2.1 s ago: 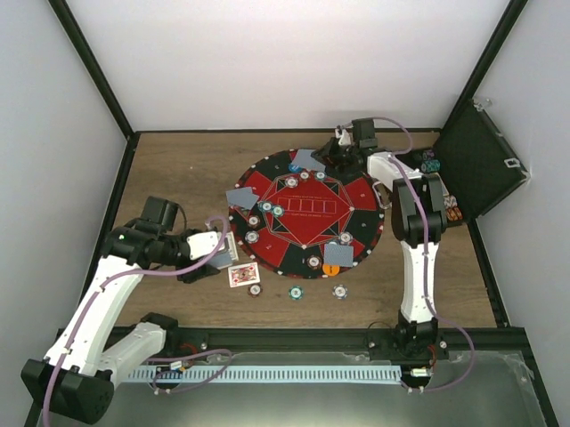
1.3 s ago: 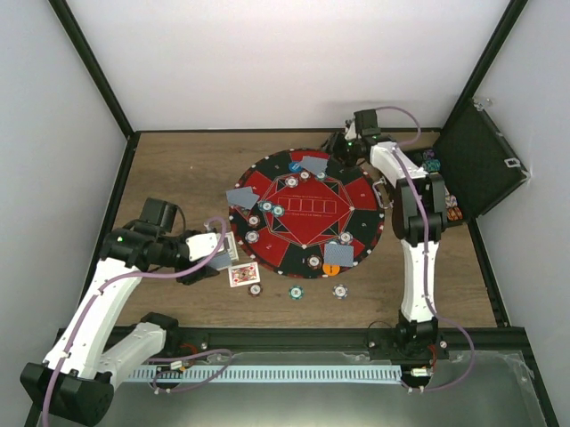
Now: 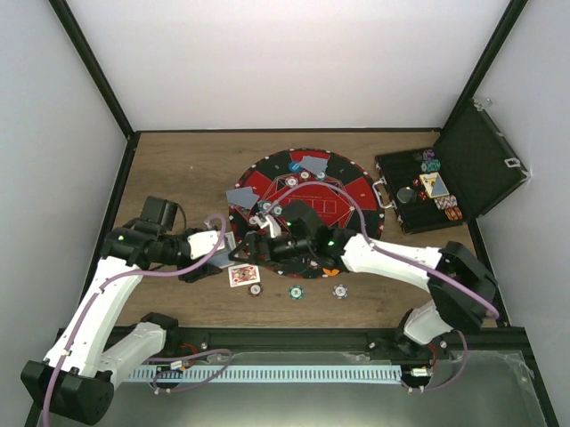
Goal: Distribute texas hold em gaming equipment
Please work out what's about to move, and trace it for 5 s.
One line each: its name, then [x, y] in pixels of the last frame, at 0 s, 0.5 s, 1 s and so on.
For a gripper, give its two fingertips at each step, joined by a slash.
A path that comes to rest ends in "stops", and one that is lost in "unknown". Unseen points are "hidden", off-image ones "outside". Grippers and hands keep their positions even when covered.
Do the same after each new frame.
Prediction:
blue-backed playing card: [220, 258] [219, 258] [219, 258] [223, 258] [227, 258] [230, 258] [233, 258] [236, 257] [235, 259] [239, 255] [270, 244]
robot's right gripper: [229, 258]/[248, 261] [213, 264]/[231, 267] [205, 263]/[223, 267] [219, 257]/[234, 261] [225, 255]/[238, 259] [227, 255]/[240, 258] [216, 255]/[230, 258] [228, 249]/[240, 252] [233, 247]/[235, 248] [240, 245]/[240, 245] [262, 238]/[262, 238]

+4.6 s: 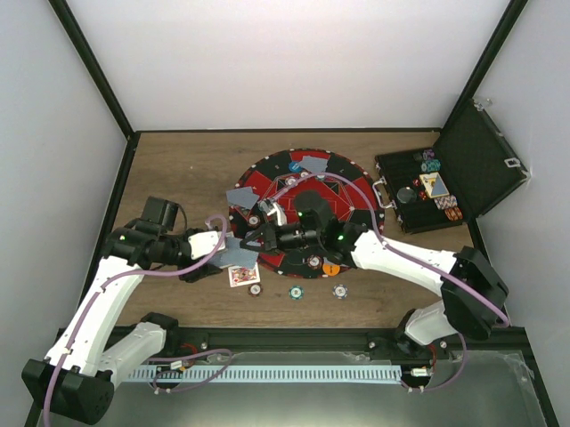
blue-backed playing card: [240, 254] [281, 240] [338, 246] [345, 257] [341, 254] [337, 251] [334, 248] [336, 250] [343, 253] [340, 248] [336, 250]
robot's right gripper: [242, 244]/[242, 244] [284, 232]/[284, 232] [341, 244]/[341, 244] [354, 254]/[354, 254] [350, 252]/[350, 252] [345, 239]/[345, 239] [343, 241]/[344, 242] [346, 244]/[346, 244] [351, 248]/[351, 248] [346, 236]/[346, 236] [336, 240]/[343, 243]

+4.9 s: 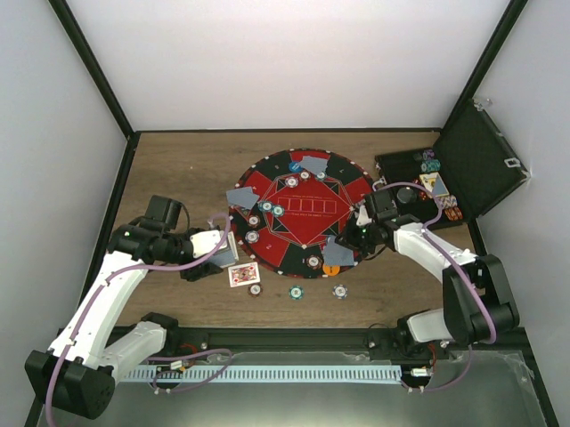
four of spades card: [220, 257] [220, 257] [220, 257] [220, 257] [221, 257] [222, 256] [233, 254] [236, 249] [257, 229] [290, 191] [290, 200]
robot's right gripper: [336, 240]/[341, 242] [346, 235]/[361, 240] [277, 231]/[296, 239] [225, 245]/[240, 253] [215, 256]/[230, 263] [213, 255]/[225, 261] [231, 249]/[239, 253] [242, 245]/[243, 246] [264, 226]/[264, 226] [296, 182]/[296, 182] [290, 201]/[290, 201]

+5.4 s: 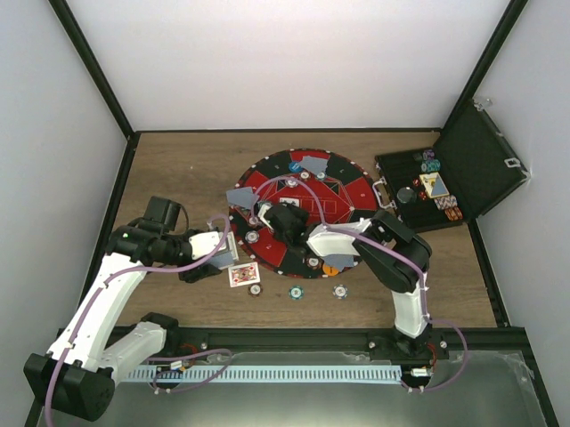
blue-backed spades card: [219, 258] [219, 258] [219, 258] [219, 257] [219, 257] [220, 256] [225, 255] [226, 255] [230, 251] [239, 244] [268, 210]
robot's right gripper: [283, 226]/[292, 207] [276, 213]/[302, 193] [251, 211]/[271, 209] [225, 244]/[241, 247] [212, 256]/[226, 261] [219, 253]/[231, 257] [228, 250]/[236, 253] [222, 252]/[231, 256] [232, 246]/[234, 247] [240, 241]/[240, 241] [270, 209]/[270, 209]

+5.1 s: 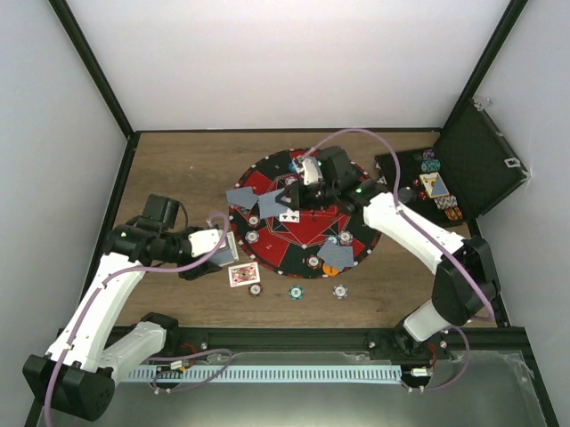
blue-backed spades card: [273, 204] [290, 189] hidden hidden hidden hidden [299, 206] hidden hidden hidden [299, 206]
robot's right gripper: [276, 201]/[276, 201] [302, 180]/[302, 180] [300, 182]/[300, 182] [300, 193]/[300, 193] [294, 213]/[299, 205] [282, 213]/[305, 190] [289, 175]/[323, 169] [266, 202]/[293, 202] [242, 225]/[265, 227] [228, 234]/[247, 238] [212, 250]/[230, 254]

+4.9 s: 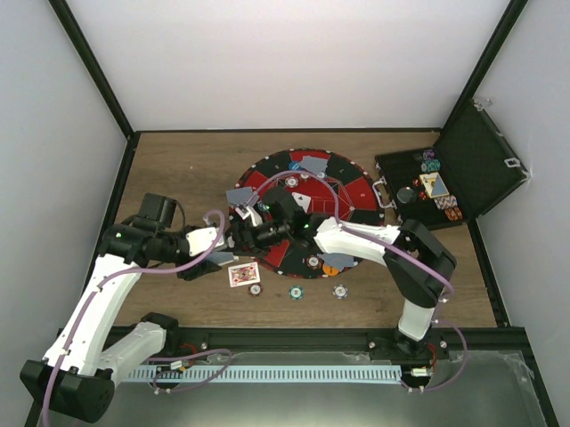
blue-backed playing card: [219, 255] [219, 255] [219, 255] [219, 255] [219, 255] [222, 254] [225, 253] [227, 253] [235, 246] [277, 210] hidden
robot's right gripper: [215, 249]/[233, 253] [210, 250]/[226, 255] [213, 251]/[228, 256] [219, 252]/[235, 256] [207, 254]/[222, 257] [215, 251]/[228, 254] [222, 248]/[232, 250] [229, 245]/[235, 246] [236, 244]/[236, 244] [279, 211]/[279, 211] [315, 183]/[315, 183]

